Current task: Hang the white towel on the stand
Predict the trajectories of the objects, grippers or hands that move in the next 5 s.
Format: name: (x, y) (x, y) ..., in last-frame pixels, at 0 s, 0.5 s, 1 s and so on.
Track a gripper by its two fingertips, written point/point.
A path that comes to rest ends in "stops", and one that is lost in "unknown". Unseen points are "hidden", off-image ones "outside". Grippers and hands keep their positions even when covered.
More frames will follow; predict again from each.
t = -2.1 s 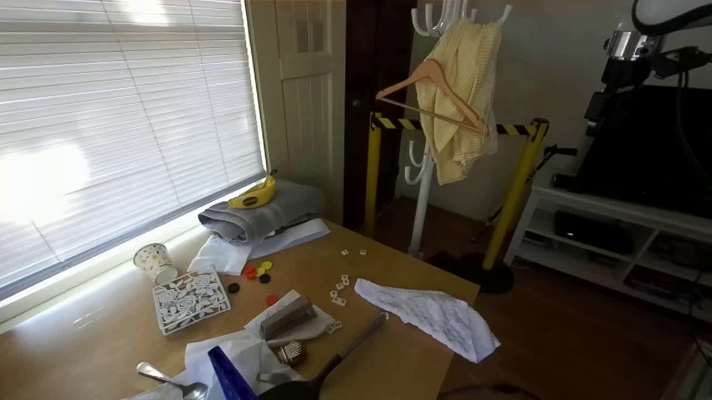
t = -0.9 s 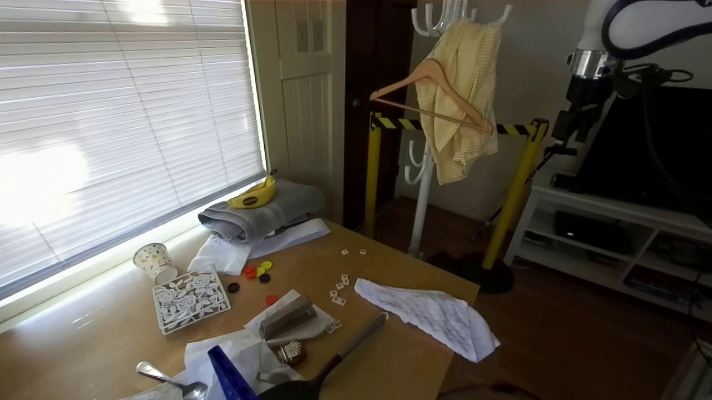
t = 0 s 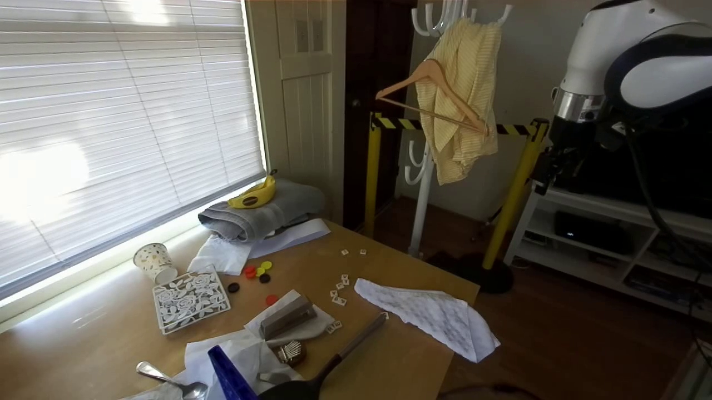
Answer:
gripper: (564, 178)/(540, 192) (548, 180)/(529, 196) (524, 226)/(511, 246) (519, 262)/(507, 283) (500, 275)/(493, 296) (499, 292)/(494, 313) (491, 288)/(489, 309) (484, 284)/(488, 304) (479, 295)/(482, 314) (475, 297)/(476, 316) (469, 300)/(471, 319)

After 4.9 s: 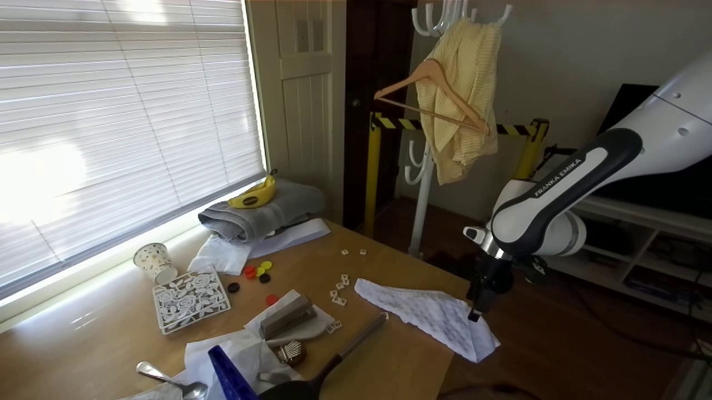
white towel: (436, 317) (436, 317) (436, 317) (435, 320) (433, 325) (431, 325) (431, 303) (434, 276) (439, 261) (443, 245) (433, 218)
gripper: (470, 300)/(472, 319) (467, 301)/(469, 319) (463, 304)/(464, 323) (460, 309)/(462, 325) (459, 316)/(460, 322) (458, 318)/(458, 319) (450, 269)/(450, 270) (470, 225)/(470, 226) (486, 212)/(485, 213) (474, 198)/(474, 199) (464, 121)/(463, 122)

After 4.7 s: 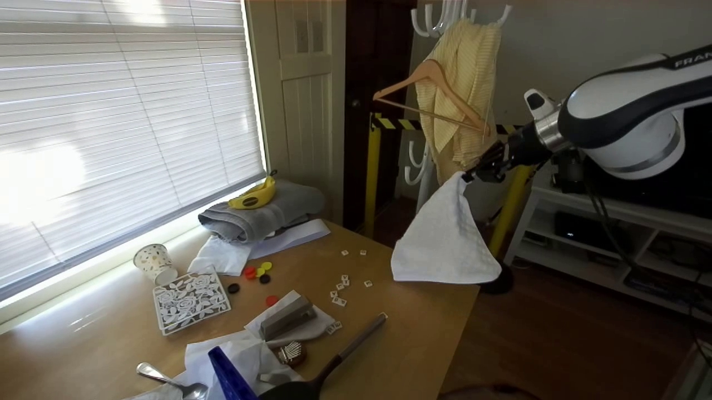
white towel: (445, 240) (428, 207) (410, 175) (400, 138) (407, 92) (411, 68) (415, 65) (407, 72) (427, 73) (425, 70) (423, 67)
gripper: (466, 179)/(465, 180) (463, 95)/(463, 96) (452, 96)/(451, 97) (435, 58)/(434, 59) (442, 3)/(442, 4) outside outside outside outside outside outside

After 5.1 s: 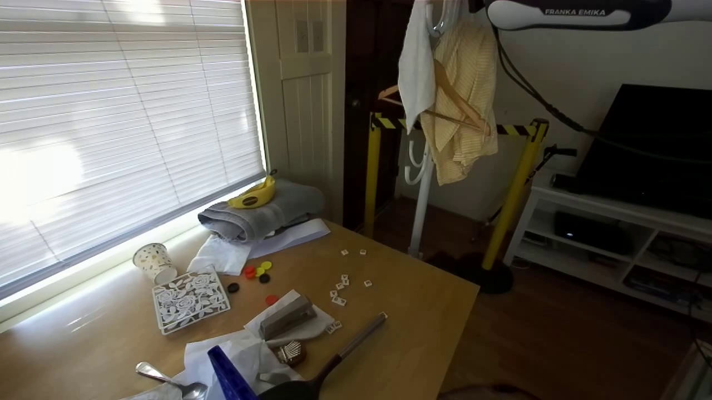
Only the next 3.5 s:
white towel: (417, 64) (417, 57) (419, 48) (433, 36) (442, 40) stops
gripper: outside outside outside (494, 7)/(493, 8) (492, 59)/(491, 60) (486, 76)/(484, 78) (489, 81)/(476, 94) (482, 75)/(466, 98)

